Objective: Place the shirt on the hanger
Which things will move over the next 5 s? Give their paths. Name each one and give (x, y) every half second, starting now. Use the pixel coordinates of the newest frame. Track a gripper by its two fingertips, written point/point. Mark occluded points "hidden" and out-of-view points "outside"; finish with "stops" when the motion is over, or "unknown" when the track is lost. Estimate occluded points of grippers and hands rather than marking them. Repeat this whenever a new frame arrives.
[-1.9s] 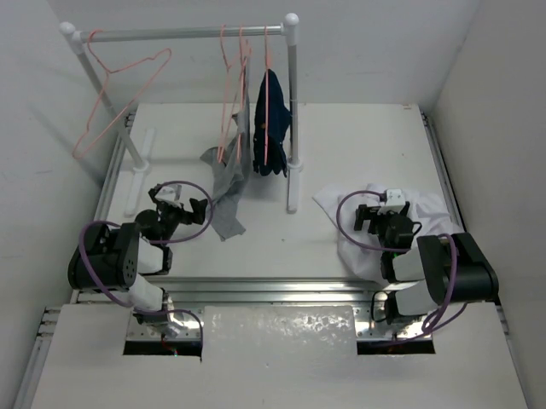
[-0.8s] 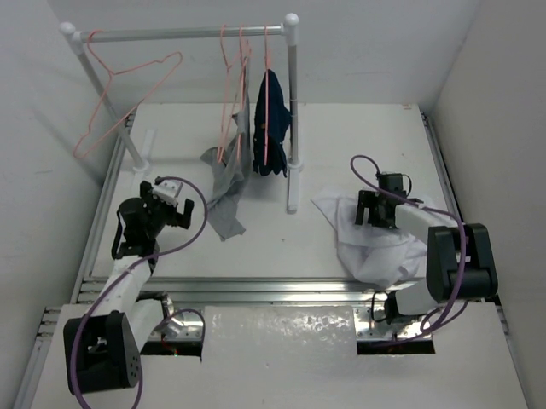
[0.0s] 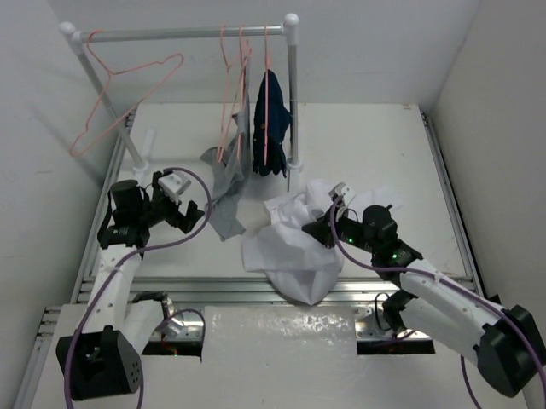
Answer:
white shirt: (309, 238) (279, 243) (278, 245) (277, 245) (278, 244) (277, 212) (297, 219) (289, 230) (287, 231) (286, 231) (288, 241)
robot's left gripper: (183, 193)/(203, 212) (188, 191)/(207, 212) (206, 208)/(218, 233) (236, 232)/(241, 260) (246, 246)/(246, 246) (219, 186)/(219, 186) (199, 210)/(199, 210) (201, 238)/(201, 238) (201, 255)/(201, 265) (210, 209)/(224, 232) (209, 202)/(225, 228)
robot's right gripper: (303, 227)/(303, 227) (238, 271)/(248, 239) (299, 227)/(309, 217) (312, 256)/(329, 252) (315, 261)/(315, 261) (347, 180)/(347, 180) (388, 174)/(388, 174) (375, 205)/(386, 209) (335, 189)/(361, 190) (300, 199)/(315, 199) (303, 226)/(303, 226)

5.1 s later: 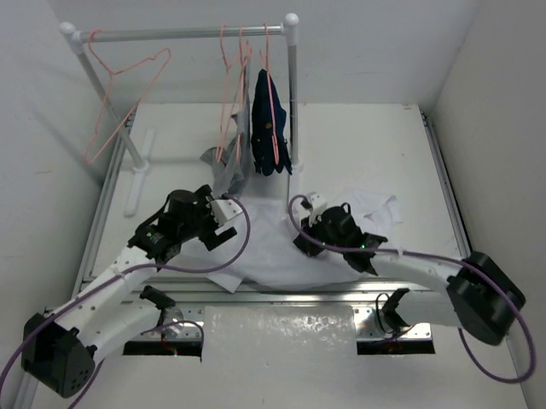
white shirt: (288, 244) (303, 260) (301, 263) (299, 261) (298, 252) (299, 226) (303, 252) stops
robot's left gripper: (210, 204)/(226, 231) (232, 220)/(241, 247) (241, 245)/(241, 245) (238, 217)/(238, 217) (233, 219)/(233, 219) (221, 176)/(221, 176) (206, 247)/(206, 247) (203, 233)/(206, 241) (201, 193)/(207, 201) (130, 89)/(160, 100) (69, 84)/(101, 88)
robot's right gripper: (295, 241)/(295, 241) (292, 275)/(293, 274) (298, 254)/(317, 236) (284, 238)/(302, 231) (297, 241)/(297, 241) (335, 174)/(335, 174) (336, 248)/(340, 249) (321, 232)/(344, 224) (314, 223)/(336, 209) (311, 228)/(331, 214) (310, 239)/(328, 224)

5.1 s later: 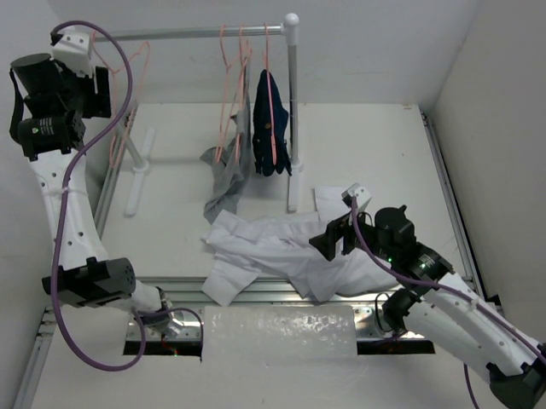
pink wire hanger: (122, 91) (118, 94) (127, 88) (128, 96) (116, 81) (121, 100) (129, 125) (162, 119) (223, 132) (262, 157) (275, 194)
robot's left gripper: (75, 92)/(104, 96) (107, 101)/(126, 105) (116, 106)/(128, 108) (122, 105)/(122, 105) (113, 84)/(113, 84) (108, 110)/(108, 110) (121, 136)/(121, 136) (152, 128)/(152, 128) (216, 146)/(216, 146) (249, 167)/(249, 167) (261, 200)/(261, 200)
robot's right gripper: (310, 239)/(328, 224) (311, 243)/(329, 228) (311, 243)/(329, 228) (312, 242)/(330, 227) (312, 241)/(331, 226) (311, 244)/(329, 227) (310, 238)/(327, 218) (322, 215)/(345, 197) (338, 170)/(368, 146) (334, 184)/(360, 151) (284, 196)/(296, 166)

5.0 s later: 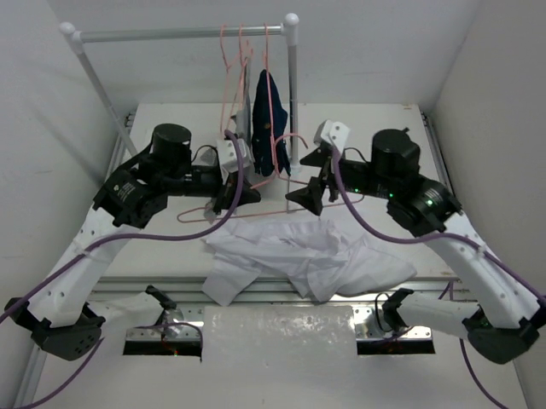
pink wire hanger: (275, 193) (285, 213) (296, 230) (310, 244) (334, 235) (344, 234) (344, 235) (343, 236) (339, 237) (333, 239) (324, 232)
robot's left gripper: (261, 198)/(261, 198) (266, 207)/(266, 207) (263, 217)/(265, 241) (252, 185)/(265, 209) (241, 202)/(257, 218) (241, 211)/(255, 226) (235, 213)/(248, 231) (241, 208)/(256, 225) (251, 236)/(253, 238) (247, 235)/(247, 235) (239, 234)/(239, 234)
robot's right gripper: (287, 194)/(299, 163) (281, 201)/(281, 201) (295, 239)/(295, 239) (306, 240)/(306, 240) (332, 228)/(332, 228) (341, 228)/(341, 228) (342, 230)/(342, 230) (342, 231)/(342, 231) (339, 233)/(339, 233) (326, 230)/(326, 230) (321, 223)/(321, 223)

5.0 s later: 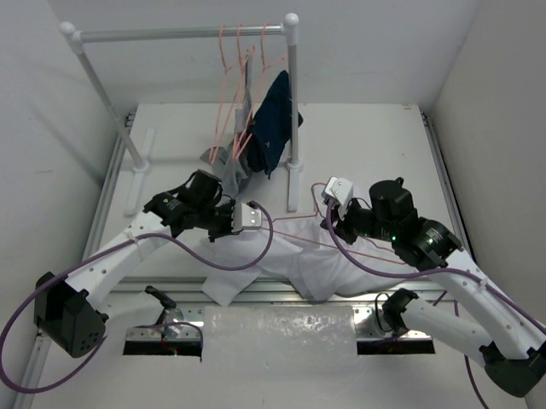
pink wire hanger: (324, 232) (320, 238) (308, 236) (294, 232) (283, 228) (278, 238) (275, 242) (275, 243) (274, 240) (273, 234) (269, 235)
robot's left gripper: (239, 234)/(239, 234) (241, 227)/(241, 227) (253, 220)/(253, 220) (256, 220)/(256, 220) (263, 235)/(263, 235) (266, 231)/(258, 263) (232, 209)/(234, 242) (239, 222)/(240, 250) (254, 238)/(254, 243) (257, 233)/(257, 233) (247, 234)/(247, 235)
robot's right gripper: (321, 223)/(321, 223) (317, 232)/(317, 232) (306, 235)/(306, 235) (292, 232)/(292, 232) (277, 224)/(277, 224) (275, 234)/(275, 234) (272, 237)/(272, 237) (271, 239)/(271, 239) (271, 237)/(271, 237) (268, 231)/(268, 231) (278, 233)/(290, 201)

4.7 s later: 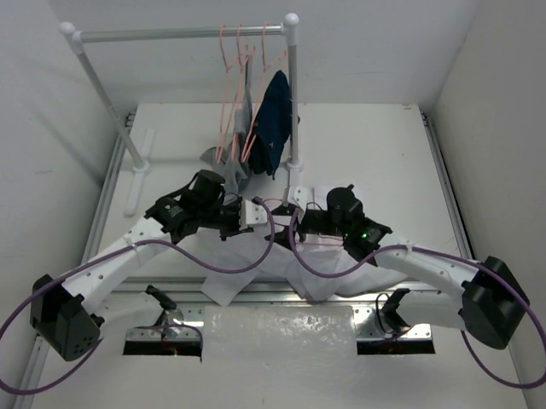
white shirt: (304, 253) (305, 254) (305, 254) (304, 252) (301, 248) (299, 244) (298, 243) (298, 241) (298, 240) stops
pink wire hanger: (272, 231) (266, 238) (262, 241) (265, 233) (268, 221) (270, 212) (280, 208) (285, 204) (283, 203) (280, 198) (278, 192)
robot's left gripper: (255, 230)/(255, 230) (246, 239)/(246, 239) (244, 239)/(244, 240) (245, 227)/(245, 227) (244, 213)/(244, 214) (245, 210)/(246, 211) (256, 201)/(256, 201) (261, 199)/(261, 200) (264, 201)/(265, 201) (261, 196)/(261, 196) (261, 190)/(261, 190)
robot's right gripper: (265, 237)/(270, 215) (288, 219)/(298, 205) (299, 230)/(313, 224) (329, 220)/(329, 220) (341, 216)/(341, 216) (341, 211)/(341, 211) (305, 212)/(305, 212) (294, 243)/(309, 215) (294, 203)/(301, 189) (302, 209)/(316, 191) (318, 198)/(318, 198)

